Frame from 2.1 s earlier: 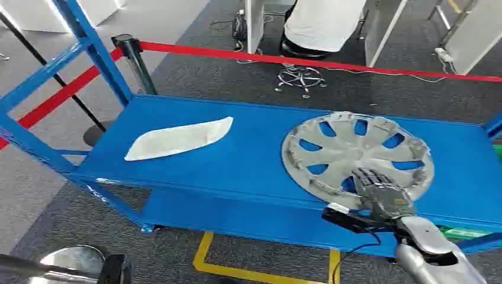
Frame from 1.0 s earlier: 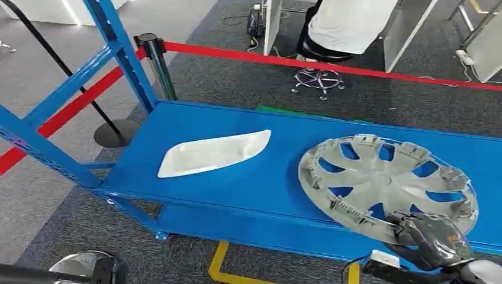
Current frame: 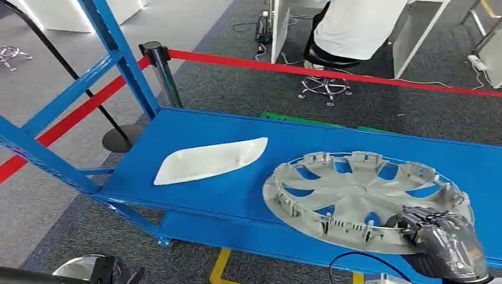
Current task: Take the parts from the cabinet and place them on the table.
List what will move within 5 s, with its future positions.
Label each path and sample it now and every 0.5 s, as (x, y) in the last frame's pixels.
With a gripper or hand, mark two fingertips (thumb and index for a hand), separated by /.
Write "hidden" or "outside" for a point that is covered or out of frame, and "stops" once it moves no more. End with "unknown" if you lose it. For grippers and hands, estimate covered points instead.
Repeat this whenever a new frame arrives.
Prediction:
gray plastic hubcap: (368, 202) (366, 202) (363, 202) (354, 204) (347, 204) (345, 202) (366, 195) (401, 181) (405, 180) (406, 178) (403, 175)
left gripper: (106, 257)/(142, 269) (107, 257)/(141, 277) (109, 256)/(140, 283) (112, 255)/(144, 283) (113, 255)/(145, 283) (113, 255)/(146, 283) (117, 255)/(149, 283) stops
right robot hand: (395, 245)/(388, 221) (393, 244)/(387, 222) (394, 244)/(388, 222) (401, 245)/(392, 221) (406, 243)/(394, 217) (411, 239)/(400, 210) (439, 231)/(439, 205) (473, 220)/(483, 196) (474, 217)/(483, 192) (474, 215)/(484, 193) (470, 211)/(483, 189)

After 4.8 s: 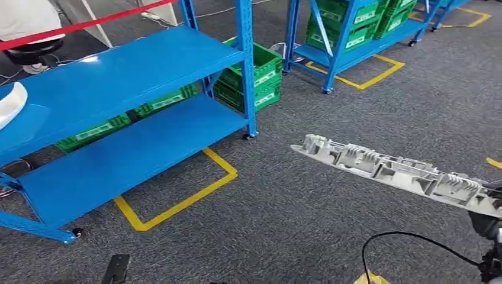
gray plastic hubcap: (403, 175) (402, 175) (393, 170) (390, 172) (389, 171) (388, 168) (384, 167) (383, 165) (394, 161) (406, 158) (414, 158)
right robot hand: (471, 211)/(483, 189) (469, 212)/(482, 188) (463, 207)/(475, 184) (459, 209)/(471, 186) (457, 208)/(470, 184) (457, 206)/(469, 182) (453, 204)/(465, 178) (453, 203)/(465, 176) (451, 208)/(455, 177) (451, 215)/(443, 180) (456, 216)/(448, 180)

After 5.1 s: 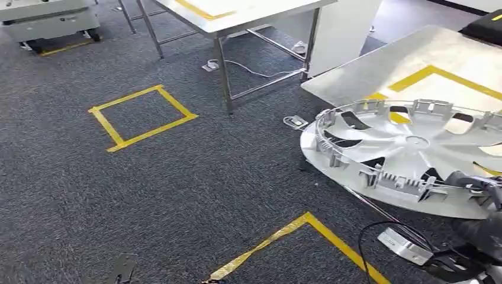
gray plastic hubcap: (416, 158) (420, 158) (421, 156) (422, 153) (423, 151) (421, 150) (419, 148) (402, 155) (398, 159) (383, 158) (387, 151)
left gripper: (127, 255)/(158, 283) (124, 253)/(155, 283) (125, 253)/(156, 283) (125, 253)/(156, 283) (125, 253)/(156, 283) (123, 255)/(154, 283) (121, 257)/(152, 283) (118, 257)/(149, 283) (122, 255)/(154, 283) (111, 270)/(142, 283) (115, 269)/(146, 283)
right robot hand: (457, 216)/(449, 180) (459, 217)/(453, 180) (458, 212)/(455, 177) (458, 208)/(457, 173) (457, 204)/(458, 170) (453, 200)/(457, 167) (450, 197)/(457, 164) (438, 195)/(441, 165) (431, 191)/(426, 162) (406, 197)/(402, 172) (411, 188)/(407, 165)

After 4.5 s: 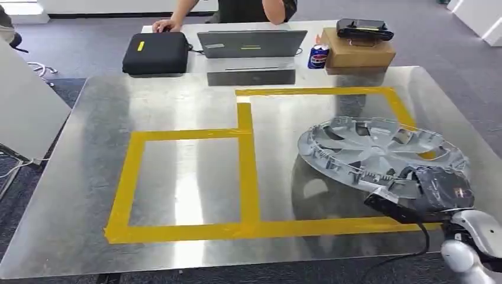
gray plastic hubcap: (383, 158) (387, 151) (391, 144) (384, 149) (376, 153) (350, 143) (358, 131) (350, 114) (407, 111) (446, 109) (488, 116)
left gripper: (111, 270)/(142, 283) (115, 269)/(146, 283) (118, 268)/(149, 283) (117, 269)/(148, 283) (116, 271)/(147, 283) (125, 258)/(156, 283) (118, 253)/(149, 283) (118, 257)/(150, 283) (115, 257)/(147, 283) (110, 260)/(142, 283) (106, 260)/(137, 283)
right robot hand: (406, 197)/(402, 172) (411, 188)/(407, 165) (415, 180)/(413, 158) (406, 182)/(401, 153) (398, 184)/(390, 147) (366, 195)/(361, 146) (355, 210)/(347, 151) (351, 222)/(331, 155) (342, 221)/(342, 180) (351, 255)/(351, 238) (342, 279)/(345, 269)

